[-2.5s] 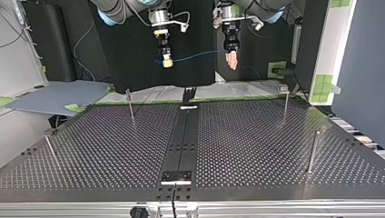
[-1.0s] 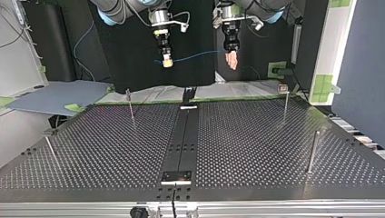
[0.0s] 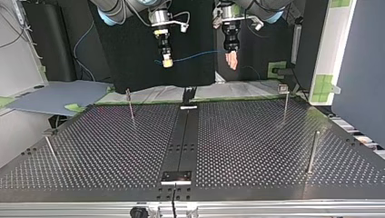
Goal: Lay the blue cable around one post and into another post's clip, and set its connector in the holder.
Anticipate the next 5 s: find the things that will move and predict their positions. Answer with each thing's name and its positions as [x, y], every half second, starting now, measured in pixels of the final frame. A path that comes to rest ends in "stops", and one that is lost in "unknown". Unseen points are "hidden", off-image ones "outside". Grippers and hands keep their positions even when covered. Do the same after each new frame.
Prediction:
blue cable: [206, 53] [206, 52] [206, 51] [206, 51] [206, 51] [206, 51] [204, 51] [202, 61] [203, 72] [208, 81] [221, 90]
robot's left gripper: [231, 59] [231, 59] [232, 58] [232, 57] [232, 57] [232, 57] [227, 51] [226, 60] [234, 73] [246, 87] [267, 105]
robot's right gripper: [168, 63] [168, 63] [168, 62] [168, 60] [168, 60] [168, 60] [163, 63] [157, 71] [152, 85] [153, 96] [161, 97]

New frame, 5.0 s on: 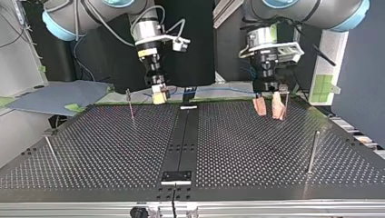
blue cable: [221, 90] [239, 95] [252, 105] [262, 114] [272, 119] [278, 126] [281, 132] [278, 137] [273, 141] [261, 138] [246, 137]
robot's left gripper: [267, 105] [301, 115] [309, 119] [325, 129] [342, 133] [346, 143] [349, 147] [341, 154] [335, 150] [322, 145] [316, 145]
robot's right gripper: [161, 97] [176, 99] [180, 112] [184, 115] [192, 117] [194, 124] [198, 126] [191, 134] [175, 135] [149, 130] [118, 125]

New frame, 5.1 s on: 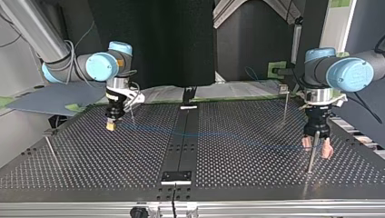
blue cable: [243, 137] [238, 134] [233, 128] [232, 119] [232, 113] [235, 114] [242, 124] [246, 128] stops
robot's left gripper: [316, 145] [314, 145] [314, 145] [314, 145] [314, 145] [314, 145] [313, 145] [313, 145] [314, 145] [313, 143] [311, 138]
robot's right gripper: [114, 124] [100, 114] [93, 93] [93, 74] [91, 54] [93, 60] [102, 82] [111, 85] [102, 83] stops

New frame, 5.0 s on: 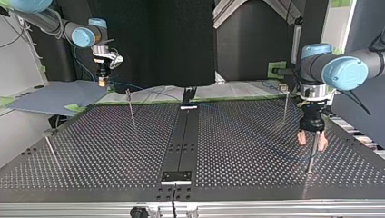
blue cable: [247, 131] [249, 133] [252, 135] stops
robot's left gripper: [311, 138] [308, 137] [311, 131] [309, 122] [293, 104] [269, 85] [259, 93] [246, 108] [231, 108] [218, 92] [209, 86]

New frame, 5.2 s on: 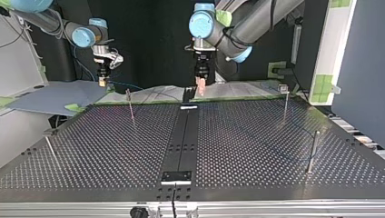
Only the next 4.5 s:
robot's left gripper: [202, 84] [181, 73] [167, 56] [149, 42] [143, 34] [146, 48] [148, 50] [148, 62] [148, 72] [149, 72]
robot's right gripper: [105, 82] [104, 82] [102, 80] [108, 80] [111, 79] [113, 76] stops

